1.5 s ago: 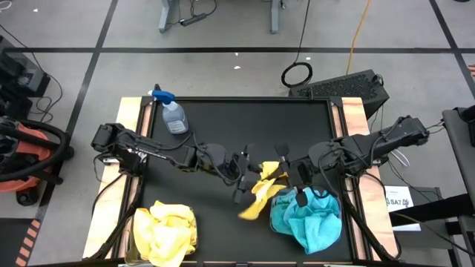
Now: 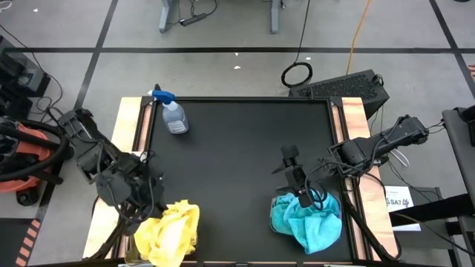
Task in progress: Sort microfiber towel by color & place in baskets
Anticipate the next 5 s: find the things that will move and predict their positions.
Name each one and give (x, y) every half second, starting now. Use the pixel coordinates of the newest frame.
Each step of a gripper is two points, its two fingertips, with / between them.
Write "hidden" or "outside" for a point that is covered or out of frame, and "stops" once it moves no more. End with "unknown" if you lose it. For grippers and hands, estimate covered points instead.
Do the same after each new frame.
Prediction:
yellow microfiber towel: (172, 221) (172, 225) (171, 228) (171, 231) (171, 232) (174, 233) (176, 234) stops
robot's left gripper: (175, 219)/(174, 220) (168, 216)/(168, 218) (174, 233)/(174, 234) (177, 234)/(177, 235) (176, 232)/(176, 238) (169, 232)/(169, 243) (147, 221)/(148, 232) (160, 210)/(161, 221) (187, 177)/(190, 188) (180, 154)/(184, 163) (171, 138)/(177, 147)
robot's right gripper: (277, 189)/(272, 174) (277, 189)/(272, 174) (277, 189)/(273, 174) (279, 193)/(274, 178) (282, 198)/(276, 183) (282, 198)/(276, 184) (283, 198)/(277, 184) (283, 198)/(277, 184) (297, 187)/(291, 172) (311, 177)/(306, 162) (318, 170)/(314, 154)

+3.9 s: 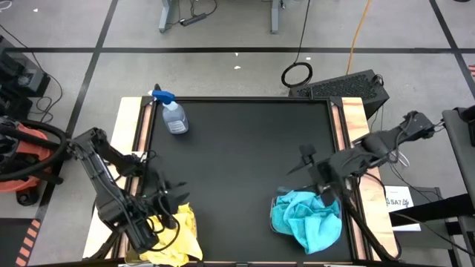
robot's left gripper: (187, 184)/(188, 194) (182, 157)/(186, 167) (173, 140)/(178, 149) (166, 134)/(172, 141) (165, 133)/(171, 139) (171, 141)/(175, 147) (180, 179)/(177, 192) (190, 172)/(189, 184) (183, 157)/(183, 168) (178, 151)/(178, 161) (177, 149)/(178, 159)
robot's right gripper: (293, 191)/(287, 175) (310, 178)/(304, 163) (317, 173)/(312, 157) (318, 165)/(316, 150) (320, 154)/(321, 139) (314, 154)/(313, 141) (319, 181)/(311, 167) (324, 193)/(315, 178) (326, 181)/(320, 165) (327, 169)/(324, 153) (319, 168)/(317, 152)

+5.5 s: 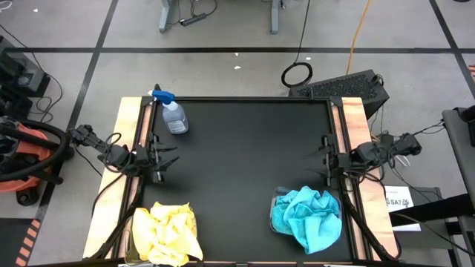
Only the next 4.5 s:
robot's right gripper: (305, 168)/(305, 157) (301, 174)/(300, 165) (300, 170)/(299, 161) stops

